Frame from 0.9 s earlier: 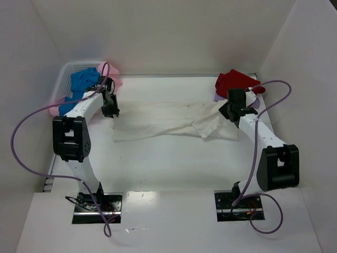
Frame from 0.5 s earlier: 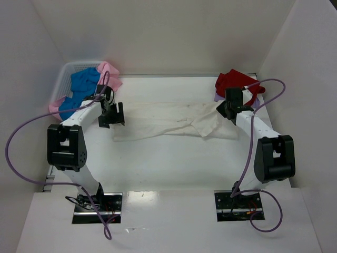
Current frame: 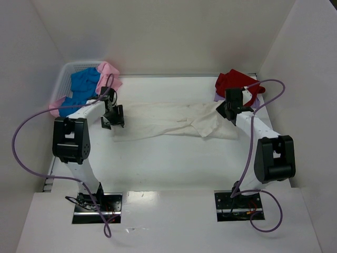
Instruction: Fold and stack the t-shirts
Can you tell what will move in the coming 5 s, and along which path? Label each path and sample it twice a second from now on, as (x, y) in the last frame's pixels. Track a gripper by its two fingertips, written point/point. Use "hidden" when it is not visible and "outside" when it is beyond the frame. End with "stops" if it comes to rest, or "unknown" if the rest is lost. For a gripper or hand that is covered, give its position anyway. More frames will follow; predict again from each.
robot's left gripper: (111, 129)/(123, 127) (118, 128)/(119, 128) (115, 120)/(117, 120) (111, 120)/(111, 120) (115, 135)/(121, 134) (112, 139)/(122, 137) (114, 140)/(120, 139) (117, 140)/(117, 140) (110, 118)/(110, 118) (106, 119)/(106, 119) (109, 123)/(109, 123)

